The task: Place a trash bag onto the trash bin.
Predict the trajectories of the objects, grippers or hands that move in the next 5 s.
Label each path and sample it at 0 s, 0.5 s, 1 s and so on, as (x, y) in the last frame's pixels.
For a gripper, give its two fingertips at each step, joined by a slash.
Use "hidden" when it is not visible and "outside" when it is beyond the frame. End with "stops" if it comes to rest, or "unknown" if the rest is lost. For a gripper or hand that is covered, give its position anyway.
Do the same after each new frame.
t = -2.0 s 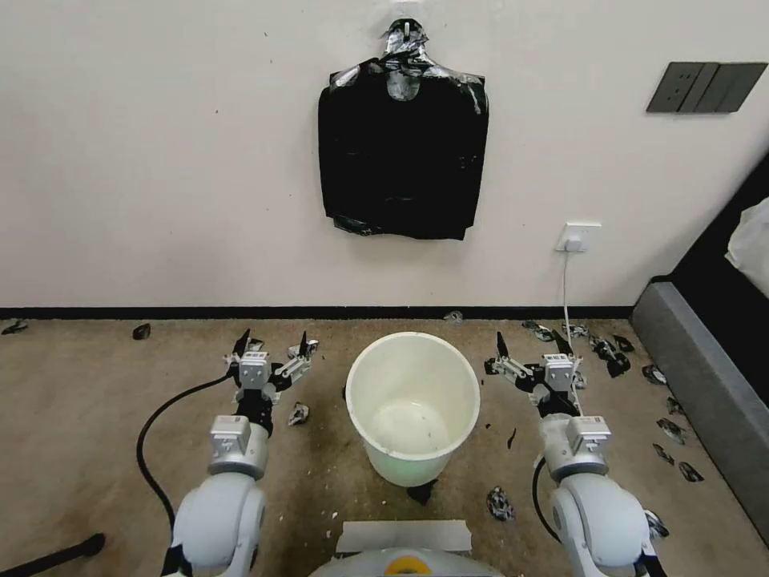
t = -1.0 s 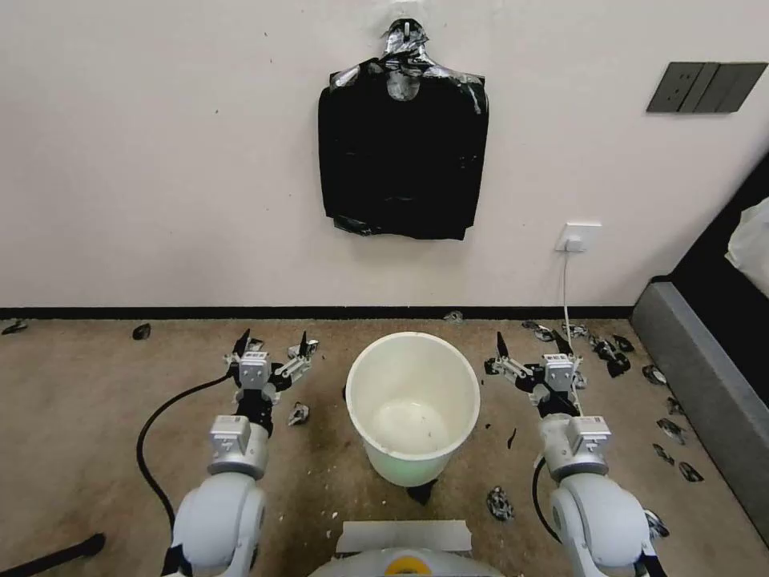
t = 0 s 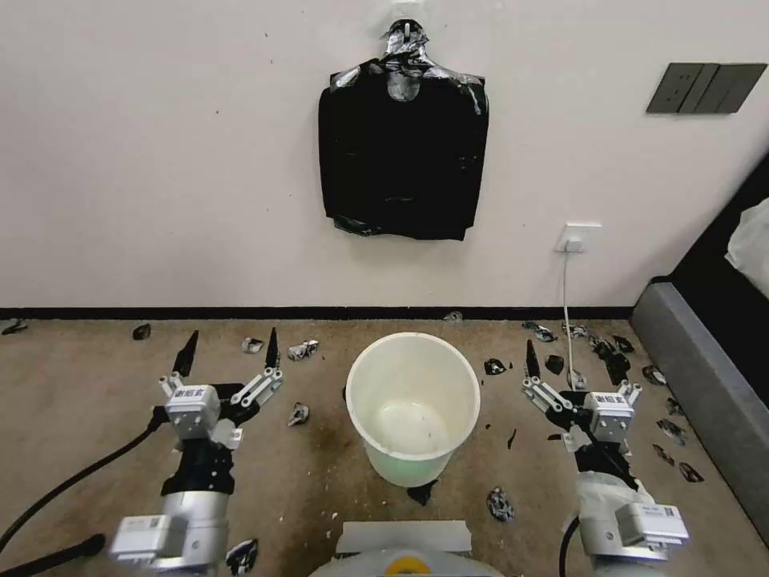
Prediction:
robot's left gripper: (200, 337)/(275, 334) (207, 346)/(279, 344) (195, 352)/(269, 349) (181, 353)/(257, 349) (178, 354)/(254, 350) stops
robot's right gripper: (604, 347)/(530, 344) (540, 300)/(486, 297) (468, 192)/(429, 183) (439, 117)/(419, 82) (427, 106)/(405, 72) (408, 88)/(386, 52) (400, 71)/(383, 29) (397, 68)/(389, 32) (399, 54)/(398, 45) (394, 56)/(394, 56) (371, 92)/(371, 92)

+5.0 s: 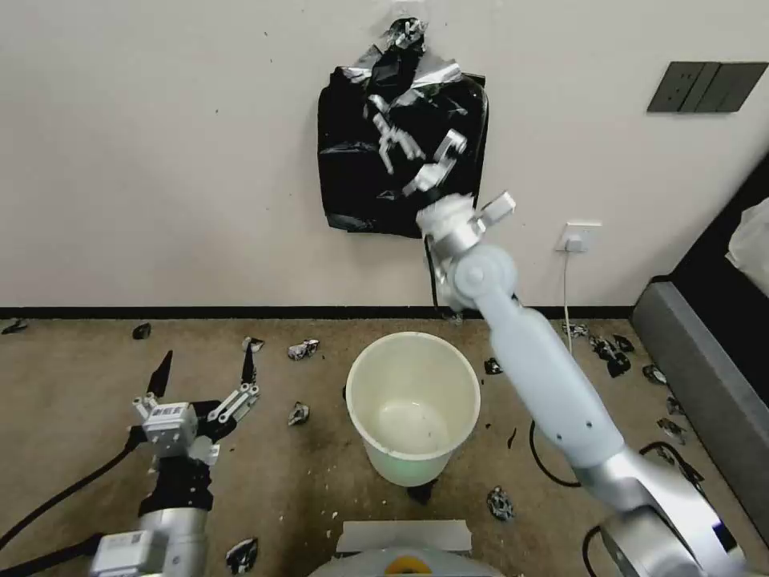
black plastic trash bag: (400, 143) (396, 148) (395, 149) (400, 157) (396, 160) (395, 161) (395, 162) (398, 156) stops
robot's left gripper: (173, 357)/(250, 350) (174, 353)/(251, 346) (174, 349)/(252, 342) (178, 346)/(256, 340) (182, 346)/(260, 340) (183, 346)/(261, 340) (184, 344)/(262, 339) (187, 312)/(267, 314) (198, 214)/(276, 235) (229, 130)/(296, 171) (221, 140)/(284, 177)
robot's right gripper: (371, 92)/(371, 92) (353, 166)/(353, 166) (350, 199)/(350, 199) (347, 231)/(346, 231) (342, 258)/(342, 258) (341, 277)/(341, 277) (341, 284)/(340, 284) (361, 225)/(361, 225) (364, 221)/(364, 221) (343, 222)/(343, 222) (344, 217)/(344, 217)

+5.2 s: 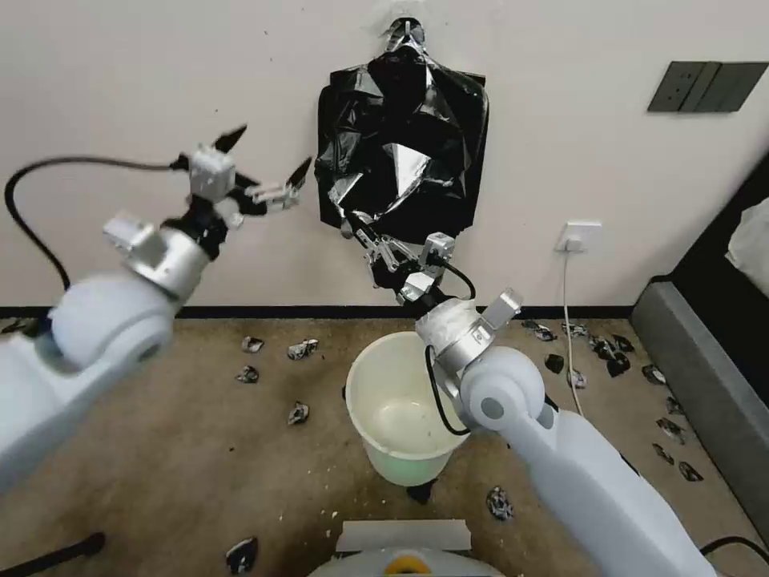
robot's left gripper: (239, 149)/(301, 179) (318, 113)/(366, 164) (340, 139)/(374, 194) (376, 145)/(403, 200) (359, 147)/(388, 196) (352, 169)/(365, 188) (352, 170)/(352, 170) (356, 126)/(356, 126) (353, 164)/(353, 164) (345, 164)/(375, 181) (342, 172)/(388, 195)
robot's right gripper: (349, 216)/(349, 216) (356, 220)/(356, 220) (369, 215)/(369, 215) (405, 210)/(405, 210) (407, 206)/(407, 206) (410, 199)/(410, 199) stops

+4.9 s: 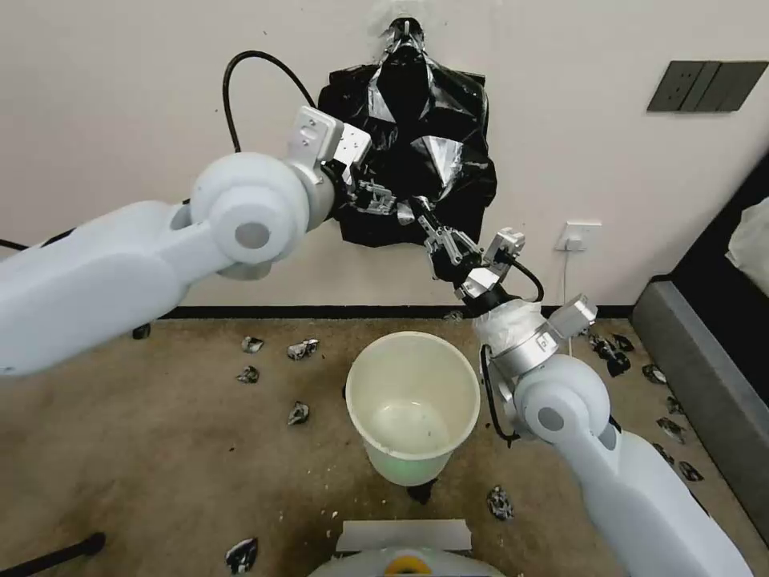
black plastic trash bag: (410, 151) (414, 151) (412, 151) (403, 152) (394, 153) (393, 151) (395, 151) (396, 154) (373, 182) (370, 228) (394, 285)
robot's left gripper: (339, 170)/(390, 195) (344, 185)/(374, 197) (342, 196)/(359, 201) (353, 180)/(353, 180) (346, 149)/(346, 149) (351, 164)/(352, 164) (354, 169)/(355, 169) (350, 170)/(350, 170) (300, 179)/(300, 179) (309, 208)/(310, 208) (351, 260)/(351, 260)
robot's right gripper: (413, 199)/(413, 199) (414, 197)/(414, 197) (417, 193)/(417, 193) (416, 197)/(416, 197) (469, 219)/(448, 223) (479, 146)/(425, 170) (452, 156)/(424, 173) (438, 170)/(437, 171) (409, 186)/(409, 186) (417, 227)/(416, 227) (455, 298)/(454, 298)

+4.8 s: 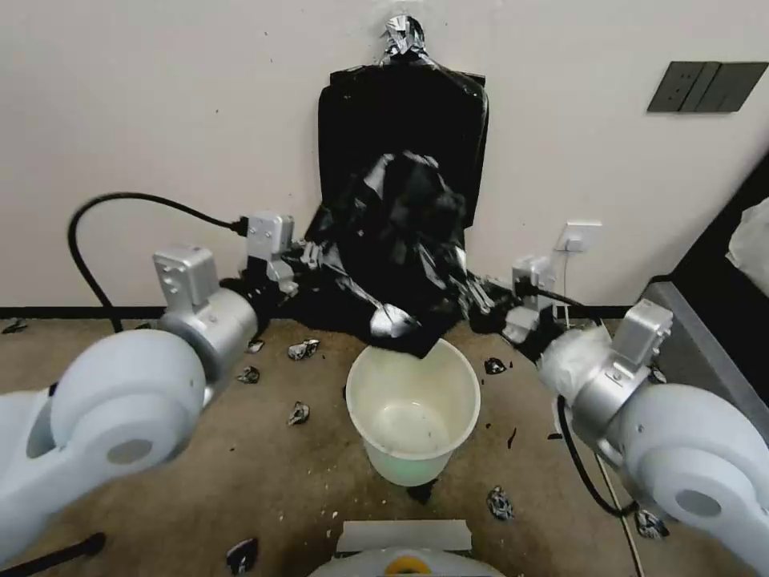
black plastic trash bag: (382, 258) (412, 326) (424, 347) (416, 363) (415, 382) (413, 421) (410, 418) (412, 416) (415, 426) (418, 423) (423, 420)
robot's left gripper: (333, 235)/(333, 235) (375, 291)/(375, 291) (372, 351)/(372, 351) (358, 389)/(358, 389) (355, 412)/(355, 412) (338, 453)/(338, 453) (330, 448)/(331, 448) (331, 440)/(333, 440) (309, 445)/(342, 450) (309, 429)/(362, 446) (321, 416)/(372, 439)
robot's right gripper: (441, 265)/(441, 265) (467, 306)/(466, 306) (471, 348)/(470, 348) (464, 391)/(464, 391) (476, 409)/(476, 409) (487, 443)/(486, 443) (481, 433)/(480, 433) (483, 430)/(483, 430) (505, 454)/(479, 451) (527, 461)/(474, 453) (531, 460)/(476, 450)

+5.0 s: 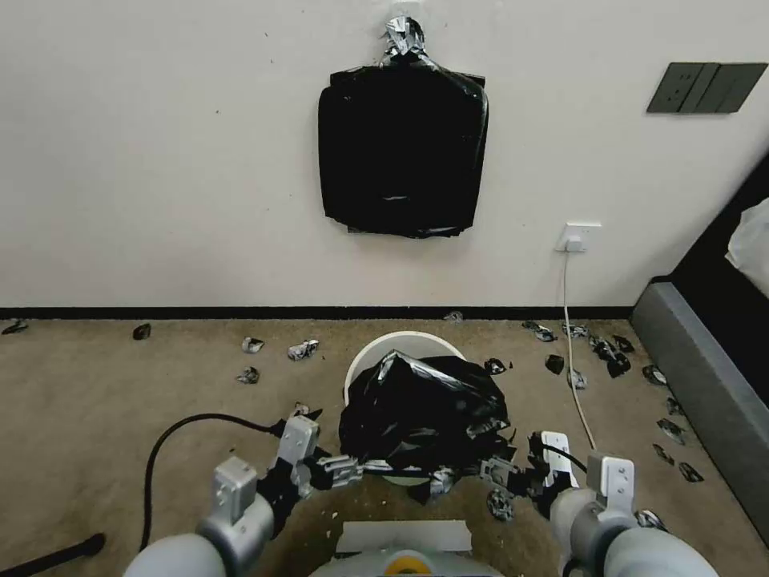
black plastic trash bag: (423, 420) (425, 423) (425, 425) (422, 427) (418, 428) (416, 429) (416, 429) (416, 429) (416, 429) (416, 432) (398, 418)
pale green trash bin: (411, 406) (411, 406) (411, 406) (411, 406) (411, 406) (411, 406) (411, 406) (411, 406) (411, 406) (412, 407) (403, 391)
robot's left gripper: (321, 416)/(372, 439) (312, 403)/(358, 442) (330, 389)/(373, 431) (314, 361)/(342, 368) (282, 328)/(329, 342) (188, 343)/(253, 349) (208, 353)/(274, 360) (208, 364)/(275, 372) (211, 362)/(277, 368) stops
robot's right gripper: (531, 460)/(476, 450) (529, 458)/(474, 449) (526, 463)/(472, 455) (526, 462)/(472, 455) (548, 457)/(489, 455) (547, 338)/(494, 354) (473, 298)/(441, 321) (447, 313)/(420, 336) (438, 340)/(426, 354) (434, 350)/(432, 352) (436, 333)/(434, 334)

